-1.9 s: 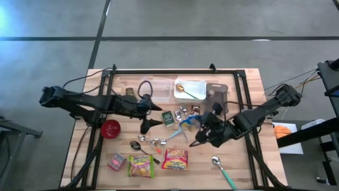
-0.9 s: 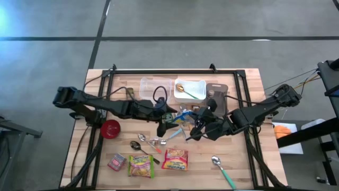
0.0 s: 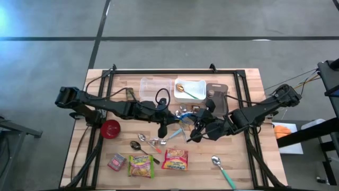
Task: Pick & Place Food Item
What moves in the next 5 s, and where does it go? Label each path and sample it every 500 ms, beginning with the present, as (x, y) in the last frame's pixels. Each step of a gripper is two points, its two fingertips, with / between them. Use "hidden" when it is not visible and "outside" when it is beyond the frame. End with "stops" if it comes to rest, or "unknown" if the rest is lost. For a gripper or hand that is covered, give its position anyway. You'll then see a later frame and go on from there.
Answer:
blue snack bag: (184, 118) (184, 118) (175, 109) (162, 89) (151, 78) (147, 81) (146, 84) (146, 87) stops
robot's left gripper: (179, 119)/(179, 121) (178, 121)/(178, 121) (172, 110)/(172, 110) (157, 89)/(157, 89) (147, 79)/(147, 79) (144, 84)/(144, 84) (143, 86)/(143, 86) (142, 87)/(142, 87) (141, 88)/(144, 90) (139, 87)/(144, 90) (132, 88)/(139, 92)
robot's right gripper: (187, 116)/(187, 115) (187, 118)/(188, 115) (185, 120)/(189, 112) (186, 120)/(189, 113) (194, 115)/(199, 109) stops

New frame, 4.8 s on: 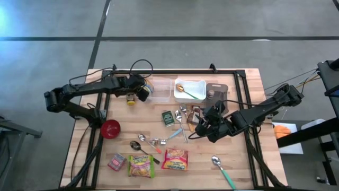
spoon with mint green handle: (223, 171) (223, 171) (223, 171) (223, 171) (223, 171) (223, 171) (223, 171) (223, 171) (223, 171) (223, 168) (220, 151)
robot's left gripper: (135, 86)/(141, 90) (134, 92)/(139, 97) (133, 97)/(138, 102) (133, 105)/(137, 110) (133, 105)/(137, 111) (136, 104)/(139, 110) stops
robot's right gripper: (196, 115)/(200, 110) (196, 116)/(200, 111) (195, 120)/(200, 114) (195, 132)/(200, 128) (211, 153)/(216, 148) (222, 169)/(228, 165) (219, 176)/(225, 171) (222, 176)/(228, 171) (221, 176)/(226, 173) (223, 172)/(224, 171) (222, 155)/(223, 155)

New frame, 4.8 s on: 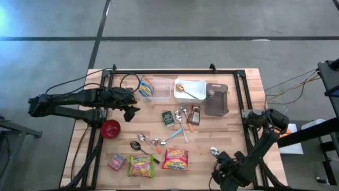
spoon with mint green handle: (222, 163) (215, 134) (203, 103) (195, 92) (190, 91) (189, 91) stops
robot's right gripper: (223, 164)/(224, 163) (216, 135)/(217, 134) (204, 99)/(204, 98) (192, 91)/(193, 90) (190, 90)/(191, 89) (191, 92)/(192, 92) (192, 95)/(192, 94) (191, 96)/(191, 96) (190, 98)/(192, 94) (187, 96)/(190, 90) (187, 99)/(190, 93)

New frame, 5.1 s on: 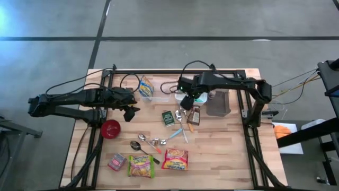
robot's right gripper: (188, 101)/(192, 95) (197, 119)/(200, 112) (199, 128)/(201, 121) (196, 130)/(197, 123) (196, 129)/(196, 122) (194, 126)/(196, 120) (193, 124)/(195, 118) (193, 123)/(195, 117) (194, 121)/(194, 121) stops

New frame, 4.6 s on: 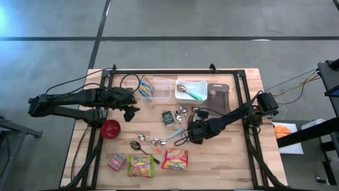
small brown carton: (194, 116) (194, 116) (194, 116) hidden hidden hidden (195, 115) (195, 115) (193, 118) (188, 123) (179, 125)
robot's left gripper: (137, 103)/(140, 109) (137, 103)/(140, 109) (137, 103)/(140, 109) (137, 103)/(140, 109) (137, 103)/(140, 109) (137, 103)/(140, 109) (137, 103)/(140, 109) (137, 103)/(140, 109) (137, 103)/(140, 109) (137, 103)/(140, 109) (144, 98)/(145, 106)
robot's right gripper: (194, 124)/(194, 124) (194, 122)/(194, 121) (198, 116)/(198, 115) (197, 122)/(197, 122) (194, 123)/(197, 120) (192, 125)/(200, 120) (194, 125)/(203, 122) (196, 124)/(201, 123) (197, 127)/(197, 127) (194, 134)/(194, 134) (185, 133)/(185, 133)

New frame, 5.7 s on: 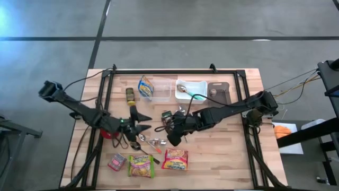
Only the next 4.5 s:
small brown carton: (169, 124) (167, 124) (167, 125) (166, 125) (162, 123) (162, 125) (165, 131) (167, 133) stops
robot's left gripper: (152, 120)/(152, 127) (163, 128)/(160, 132) (165, 128)/(163, 131) (164, 129)/(164, 129) (162, 126)/(162, 126) (159, 120)/(159, 121) (164, 132)/(163, 133) (165, 133)/(165, 133) (165, 136)/(165, 136) (165, 136)/(165, 137)
robot's right gripper: (172, 133)/(172, 132) (168, 135)/(168, 135) (167, 137)/(167, 137) (167, 137)/(167, 137) (166, 141)/(168, 138) (170, 145)/(172, 135) (174, 144)/(176, 133) (168, 140)/(170, 129) (168, 138)/(170, 129) (168, 136)/(168, 136)

